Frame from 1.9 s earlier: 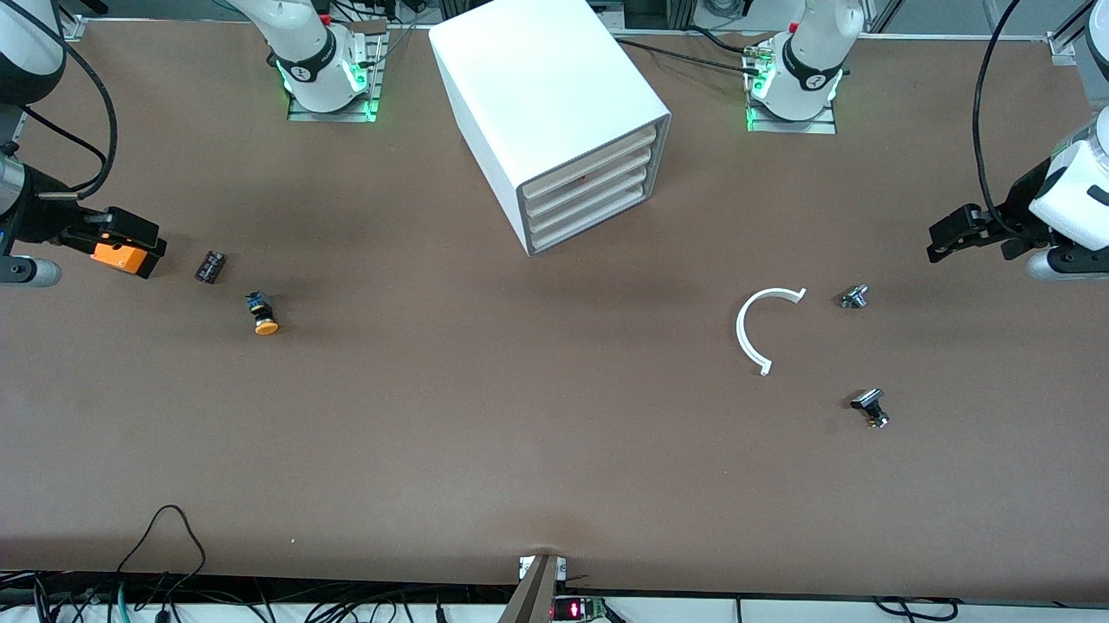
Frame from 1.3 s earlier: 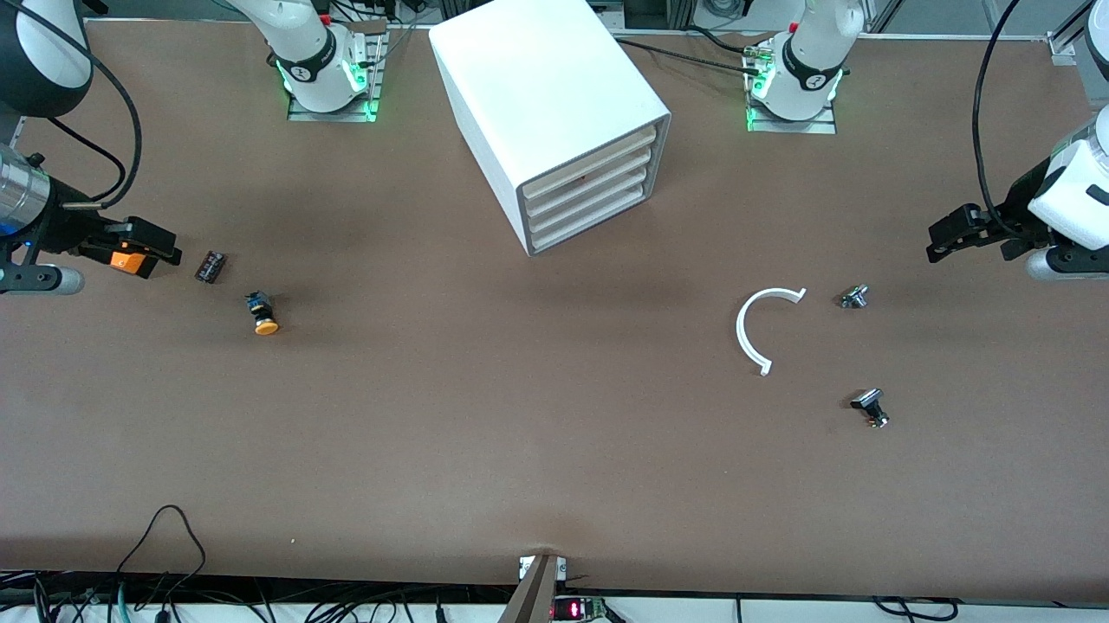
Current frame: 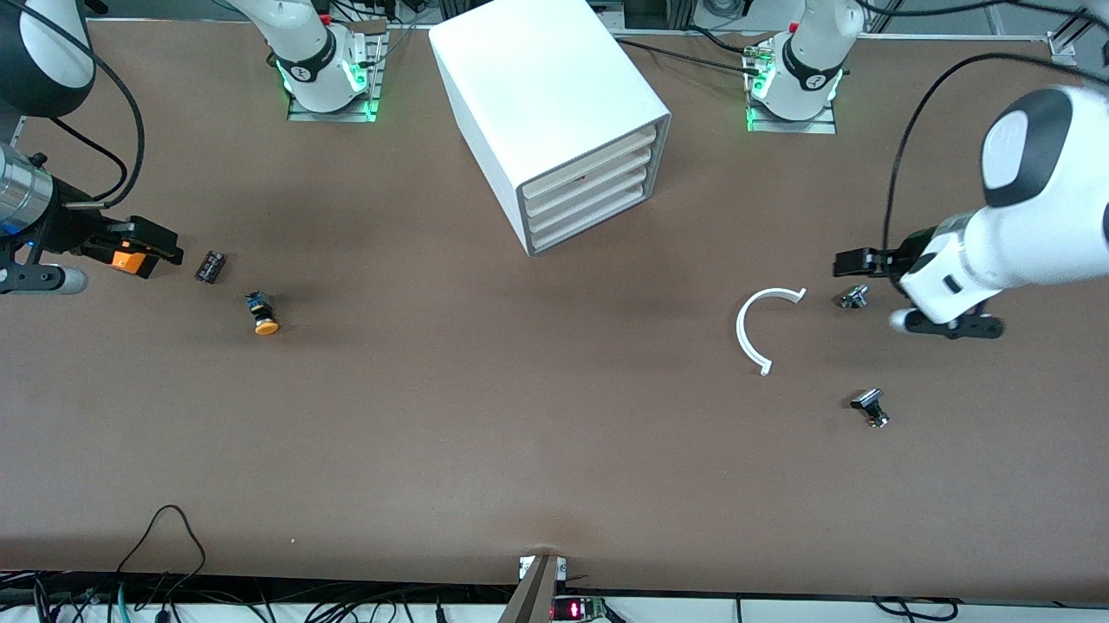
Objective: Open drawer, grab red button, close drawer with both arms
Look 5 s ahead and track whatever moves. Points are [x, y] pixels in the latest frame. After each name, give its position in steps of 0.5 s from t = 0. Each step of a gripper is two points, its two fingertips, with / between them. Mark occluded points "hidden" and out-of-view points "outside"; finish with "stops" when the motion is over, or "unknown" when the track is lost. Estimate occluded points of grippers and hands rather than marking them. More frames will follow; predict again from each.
red push button: hidden hidden hidden hidden hidden hidden hidden [601, 234] [627, 272] [630, 281] [631, 284]
white drawer: [558, 114] [558, 114] [558, 114] [558, 114] [558, 114] [558, 114] [558, 114] [593, 179] [616, 221] [621, 228] [622, 230]
robot's left gripper: [831, 269]/[886, 274] [713, 249]/[743, 249] [628, 216]/[651, 218] [604, 186]/[627, 189] [604, 178]/[621, 181] [598, 168]/[615, 172] [599, 165]/[607, 168] [633, 217]/[637, 219] [663, 270]/[668, 272] [701, 310]/[730, 324] [834, 318]/[886, 345]
robot's right gripper: [114, 257]/[177, 259] [114, 257]/[177, 259] [112, 258]/[175, 259] [114, 271]/[179, 271] [161, 289]/[223, 286] [180, 295]/[242, 290] [239, 326]/[298, 316] [272, 336]/[330, 320] [387, 337]/[433, 298] [520, 277]/[542, 226] [602, 248]/[606, 197]

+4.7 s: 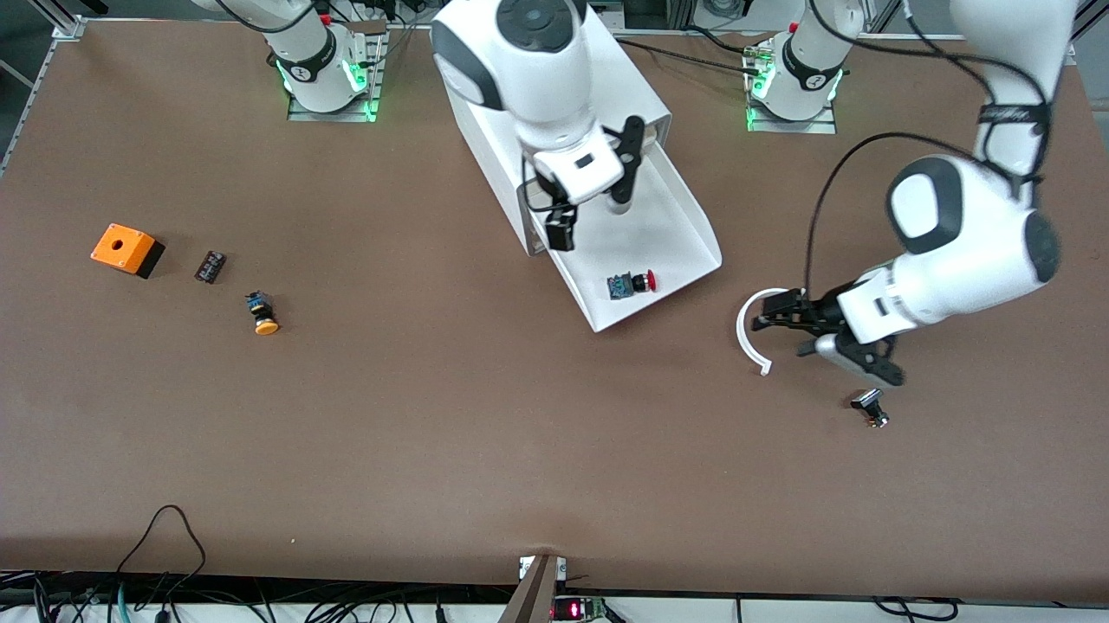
red push button: [631, 284] [631, 284] [631, 284] [631, 284] [631, 284] [631, 283] [633, 280] [623, 279] [584, 292] [510, 325] [420, 357]
robot's left gripper: [751, 326]/[792, 350] [879, 300]/[937, 329] [958, 264]/[1027, 290] [960, 266]/[1030, 288] [959, 270]/[1031, 283] [959, 271]/[1031, 282] [959, 271]/[1031, 282] [958, 271]/[1030, 282] [951, 274]/[1022, 285] [946, 280]/[1015, 292] [933, 283]/[998, 290]
robot's right gripper: [565, 249]/[578, 197] [609, 260]/[609, 211] [617, 275]/[607, 229] [624, 300]/[614, 256] [618, 305]/[610, 262] [619, 299]/[612, 273] [619, 297]/[614, 278] [619, 291]/[614, 271] [562, 305]/[564, 282] [486, 329]/[498, 308] [395, 356]/[414, 341]

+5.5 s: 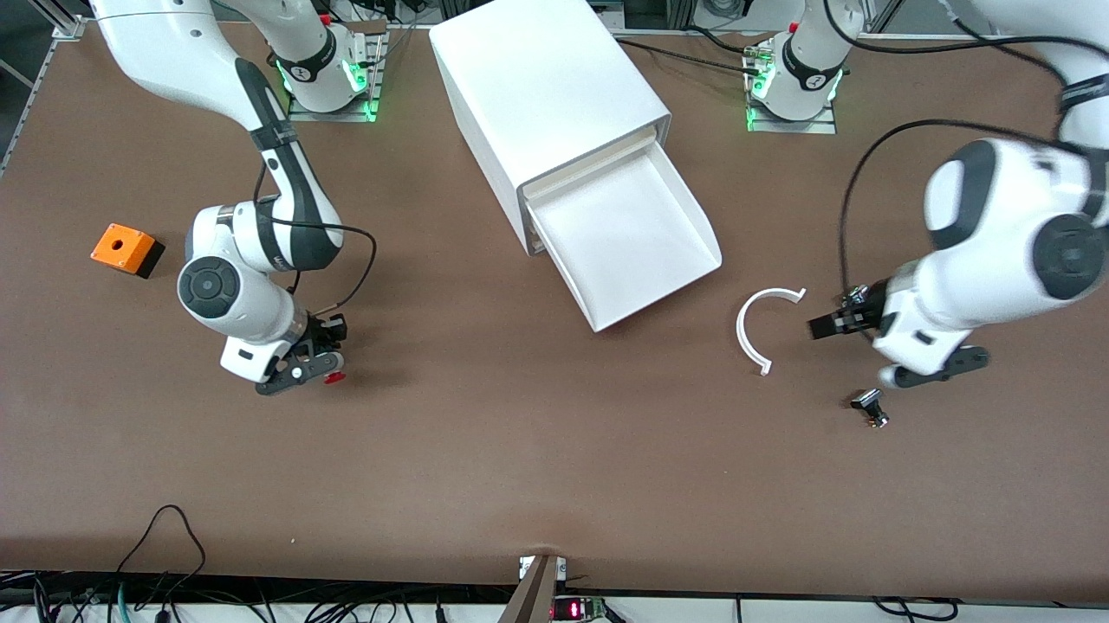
red push button: [329, 365] [329, 330] stops
white drawer: [622, 230] [622, 230] [622, 230] [614, 217] [591, 174] [571, 138] [565, 127] [559, 117] stops
robot's left gripper: [815, 330]/[868, 316] [738, 344]/[784, 322] [687, 326]/[728, 302] [663, 309]/[704, 288] [628, 275]/[670, 256] [598, 210]/[642, 194] [597, 198]/[641, 183] [594, 192]/[637, 178] [624, 262]/[664, 241] [721, 345]/[755, 318] [882, 336]/[934, 336]
robot's right gripper: [313, 352]/[334, 344] [316, 320]/[335, 316] [295, 313]/[338, 305] [256, 305]/[310, 298] [221, 299]/[282, 296] [117, 289]/[183, 292] [87, 260]/[157, 264] [76, 238]/[145, 243] stops

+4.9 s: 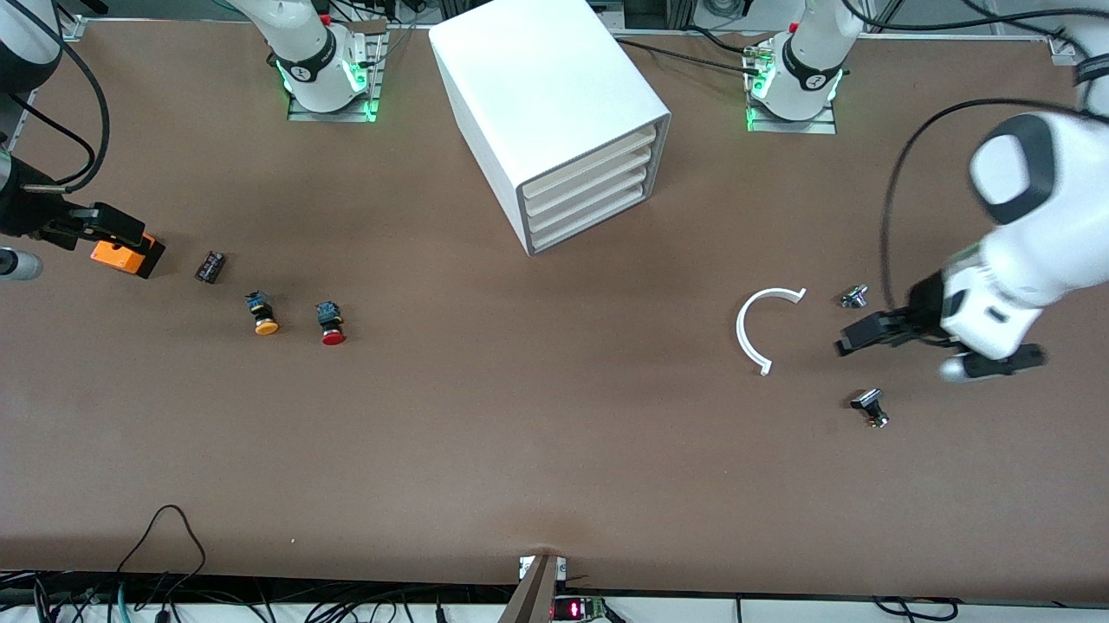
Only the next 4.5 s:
robot's left gripper: [841, 349]/[890, 342] [975, 280]/[1042, 291] [969, 250]/[1044, 263] [967, 243]/[1039, 254] [962, 239]/[1033, 250] [961, 239]/[1032, 249] [946, 239]/[1017, 250] stops

